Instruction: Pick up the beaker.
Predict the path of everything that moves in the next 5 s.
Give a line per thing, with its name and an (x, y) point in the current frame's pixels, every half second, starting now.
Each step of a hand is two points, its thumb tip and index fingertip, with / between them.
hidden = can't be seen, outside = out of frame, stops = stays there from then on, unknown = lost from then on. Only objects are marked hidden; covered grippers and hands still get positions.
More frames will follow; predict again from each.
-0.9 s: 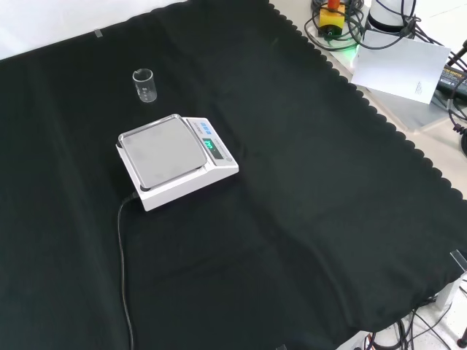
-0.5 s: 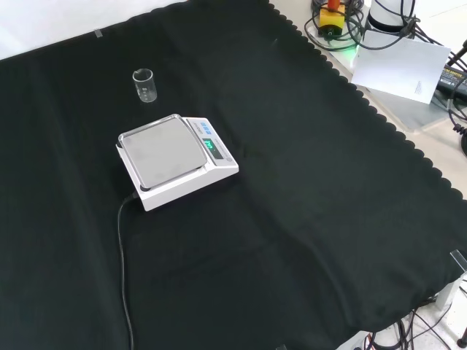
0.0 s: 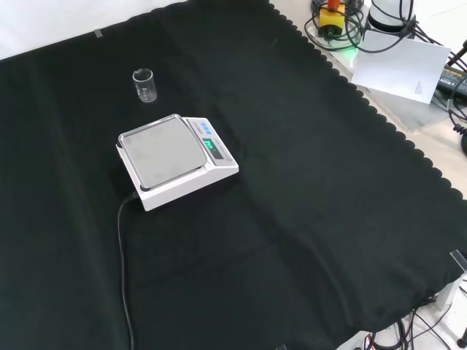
white robot hand: outside outside (180, 10)/(138, 7) outside (171, 36)/(131, 34) (163, 52)/(125, 52) (160, 62)/(122, 62) (161, 68)/(120, 68) (161, 73)/(119, 73) (157, 79)/(118, 79) (156, 84)/(120, 85)

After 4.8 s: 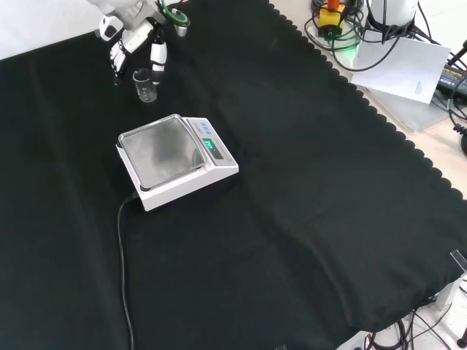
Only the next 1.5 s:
white robot hand: (155, 84)/(117, 84) (157, 85)/(124, 87) (158, 86)/(130, 91) (158, 87)/(134, 93)

